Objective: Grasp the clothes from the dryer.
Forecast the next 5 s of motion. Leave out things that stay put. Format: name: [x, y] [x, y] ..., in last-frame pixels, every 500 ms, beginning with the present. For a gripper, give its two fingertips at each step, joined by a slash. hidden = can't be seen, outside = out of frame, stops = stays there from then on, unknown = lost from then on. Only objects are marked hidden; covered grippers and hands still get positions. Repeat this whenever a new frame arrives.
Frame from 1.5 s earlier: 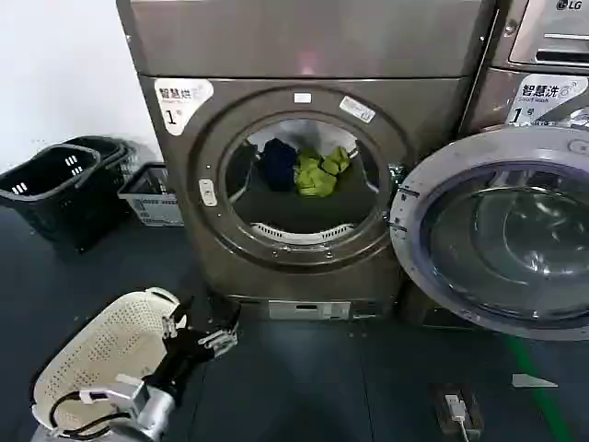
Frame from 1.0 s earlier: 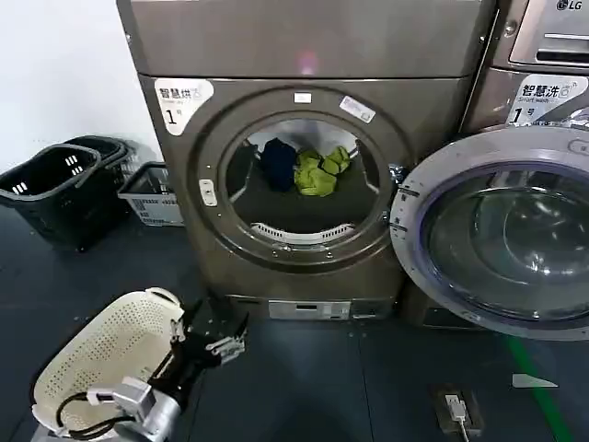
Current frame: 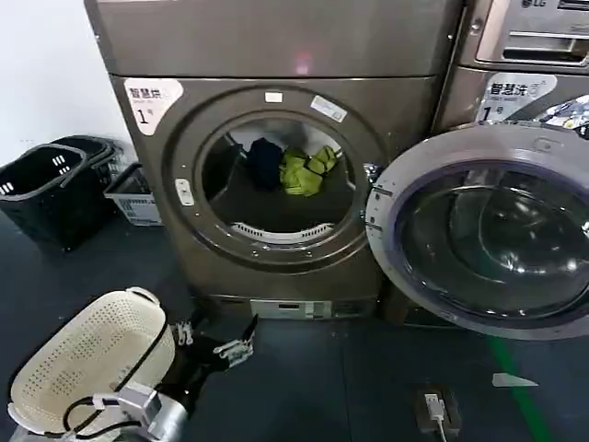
dark blue garment: [265, 165] [259, 164] [254, 164] [251, 165] [250, 166] [248, 169] [247, 176] [245, 184] [244, 195] [242, 203] hidden

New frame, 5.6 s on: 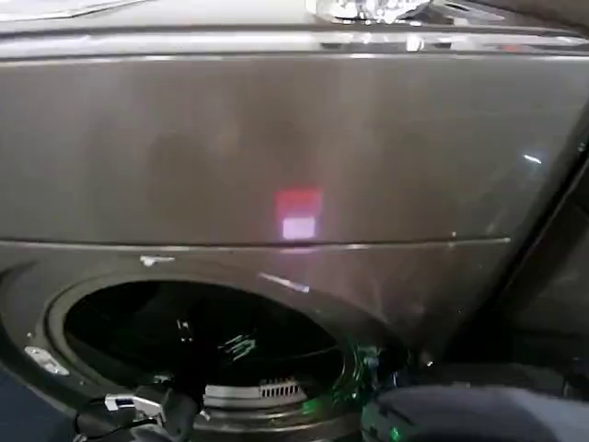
robot's left gripper: [210, 305]/[247, 315] [185, 266]/[214, 286] [205, 234]/[220, 258] [218, 225]/[226, 251] [212, 208]/[217, 234] [237, 205]/[241, 230] [255, 222]/[258, 246] [245, 224]/[249, 248] [232, 230]/[236, 254] [226, 235]/[230, 258] [225, 247]/[226, 249]

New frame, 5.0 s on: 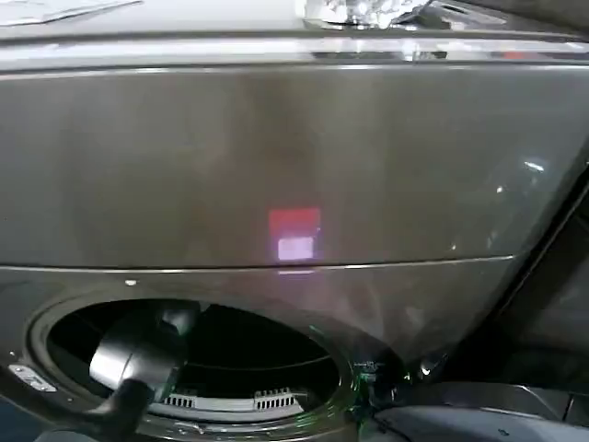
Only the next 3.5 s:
robot's left gripper: [225, 247]/[226, 249] [227, 252]/[227, 252] [231, 247]/[231, 247] [246, 240]/[246, 240] [253, 227]/[253, 227] [247, 229]/[247, 229] [228, 262]/[228, 262] [229, 290]/[229, 290]

